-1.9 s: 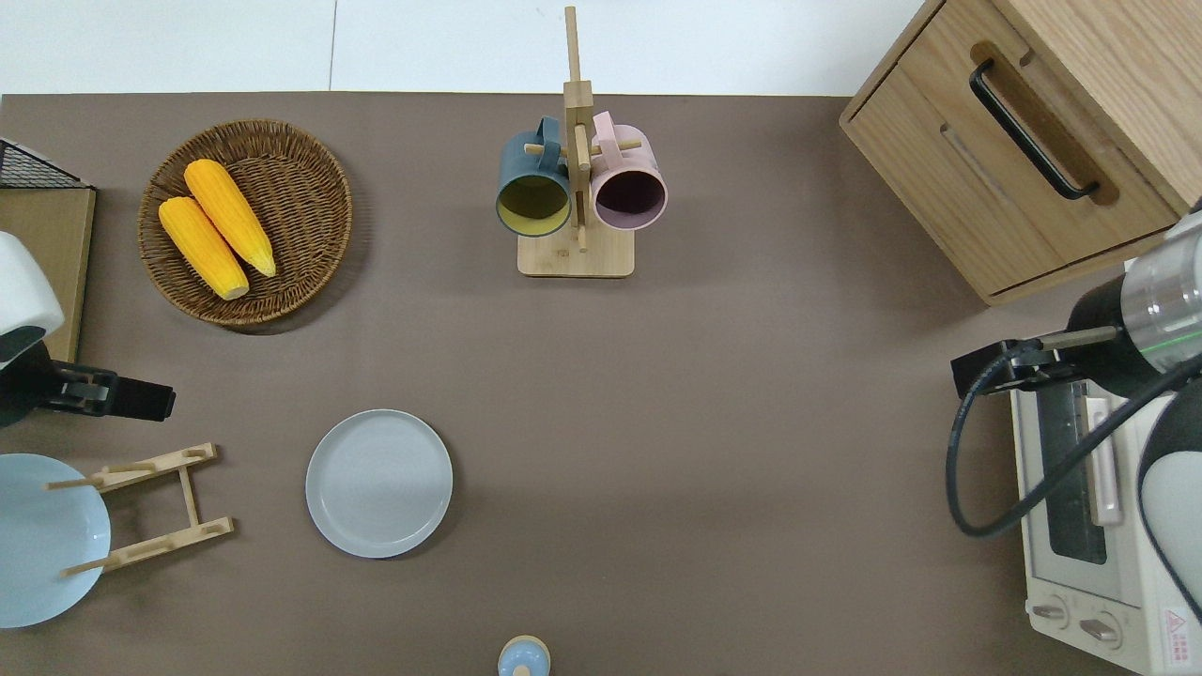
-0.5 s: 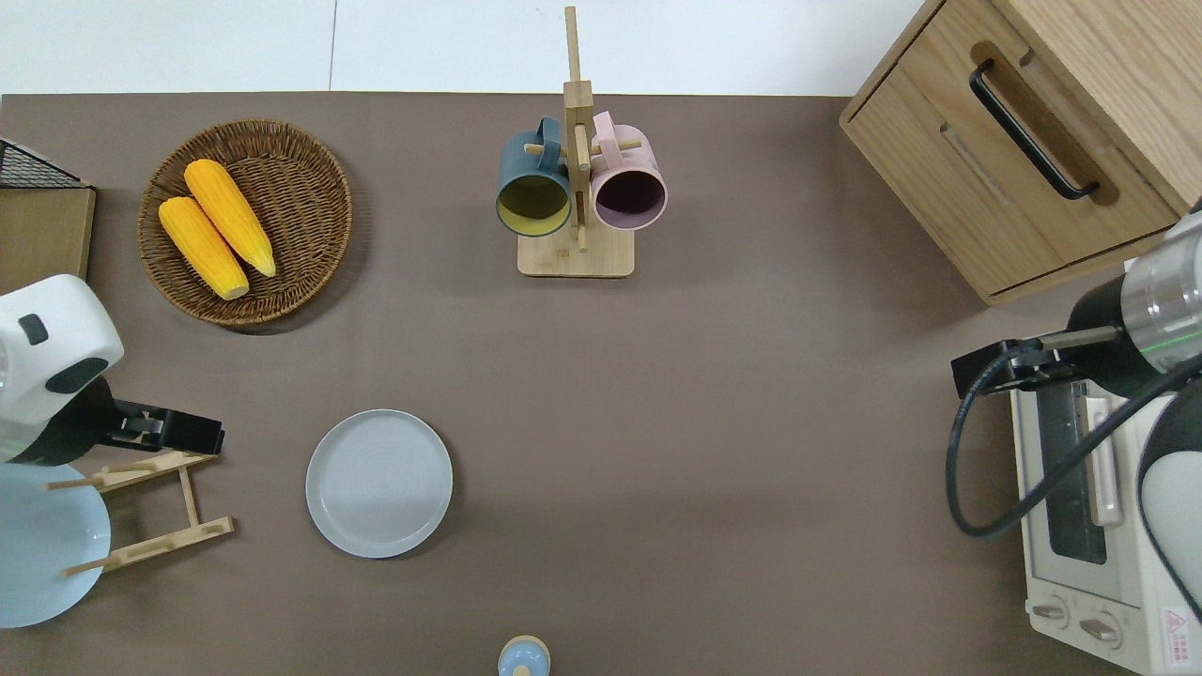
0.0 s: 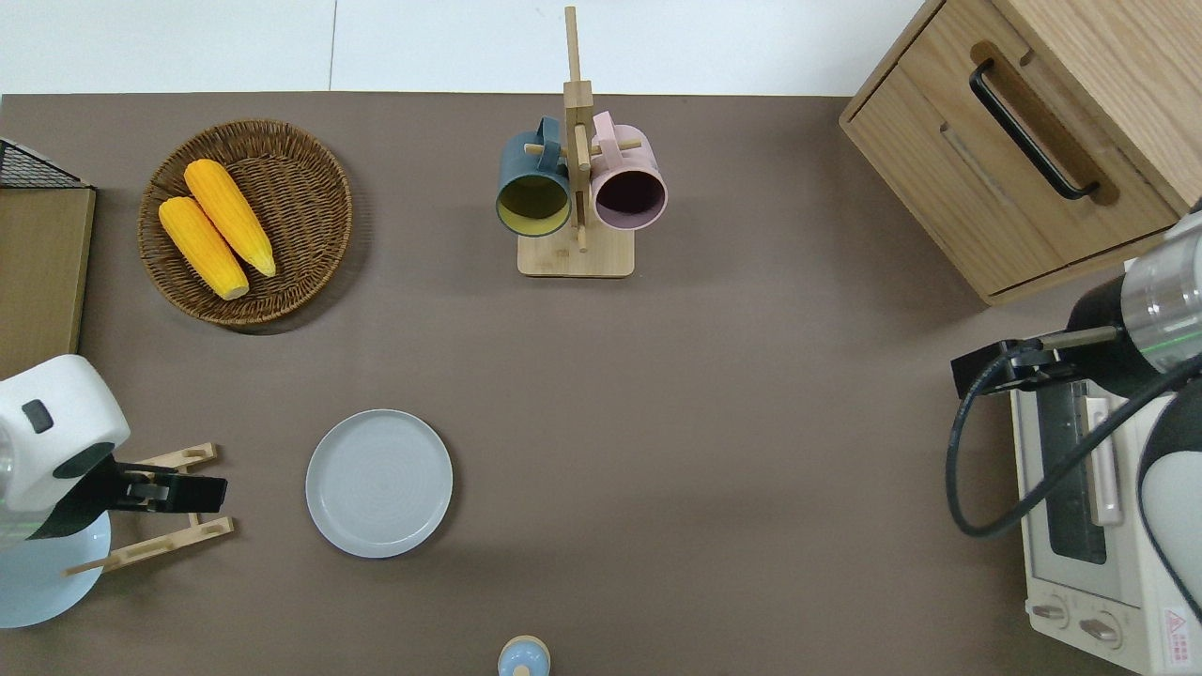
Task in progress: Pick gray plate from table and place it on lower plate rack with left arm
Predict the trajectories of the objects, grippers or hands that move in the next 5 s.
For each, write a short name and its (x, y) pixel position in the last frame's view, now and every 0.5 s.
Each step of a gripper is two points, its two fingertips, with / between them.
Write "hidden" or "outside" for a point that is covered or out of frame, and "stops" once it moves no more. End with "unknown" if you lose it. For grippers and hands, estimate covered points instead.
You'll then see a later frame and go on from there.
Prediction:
gray plate: (379, 483) (379, 483) (379, 483) (379, 483) (379, 483) (379, 483) (379, 483) (381, 483) (380, 479) (367, 473) (346, 469)
robot's left gripper: (220, 493)/(126, 483) (257, 499)/(170, 490) (301, 494)/(222, 491) (329, 490)/(258, 489) (341, 489)/(274, 489) (345, 491)/(280, 490) (338, 490)/(297, 490) (320, 486)/(317, 486) (318, 483)/(316, 483) (298, 471)/(296, 471) (266, 468)/(263, 467)

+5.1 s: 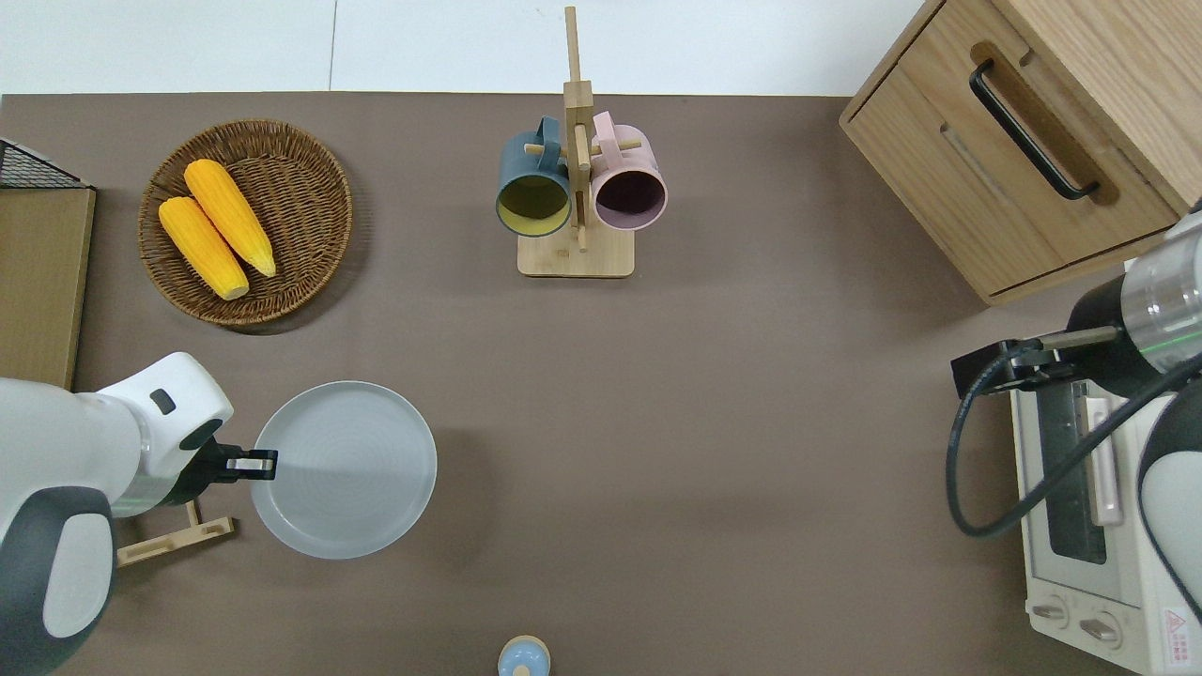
gray plate: (344, 469) (319, 469) (252, 484) (159, 504) (115, 516) hidden hidden (143, 524) (136, 516) stops
robot's left gripper: (262, 467)/(259, 467) (239, 466)/(236, 466) (158, 478)/(155, 478) (58, 495)/(54, 495) outside (13, 507)/(9, 507) (26, 522)/(22, 522) (52, 518)/(48, 518) (77, 512)/(34, 511) (109, 506)/(8, 505) (146, 489)/(38, 484)

